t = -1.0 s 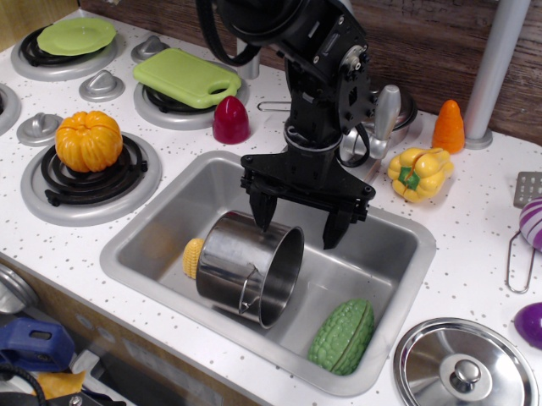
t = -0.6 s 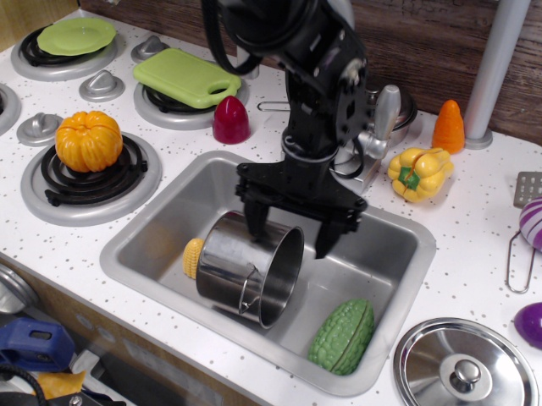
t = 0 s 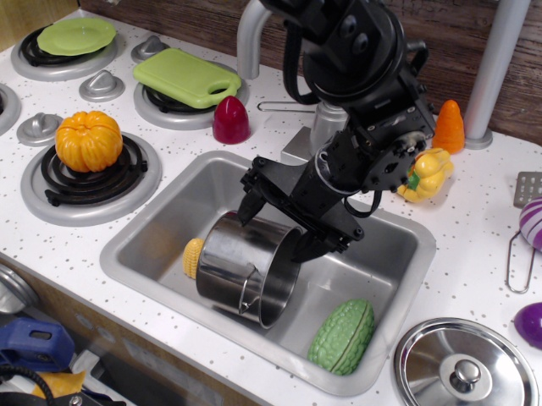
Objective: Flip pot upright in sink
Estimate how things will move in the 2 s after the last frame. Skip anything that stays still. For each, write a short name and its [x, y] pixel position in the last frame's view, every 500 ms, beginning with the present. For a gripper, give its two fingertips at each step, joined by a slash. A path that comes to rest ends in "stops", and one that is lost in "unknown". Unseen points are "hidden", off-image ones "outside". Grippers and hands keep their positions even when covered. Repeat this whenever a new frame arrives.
steel pot: [250, 268] [249, 268] [244, 265] [263, 270] [290, 277]
black gripper: [241, 224]/[296, 261] [237, 228]/[284, 265] [215, 224]/[257, 255] [224, 236]/[248, 251] [233, 252]/[253, 261]

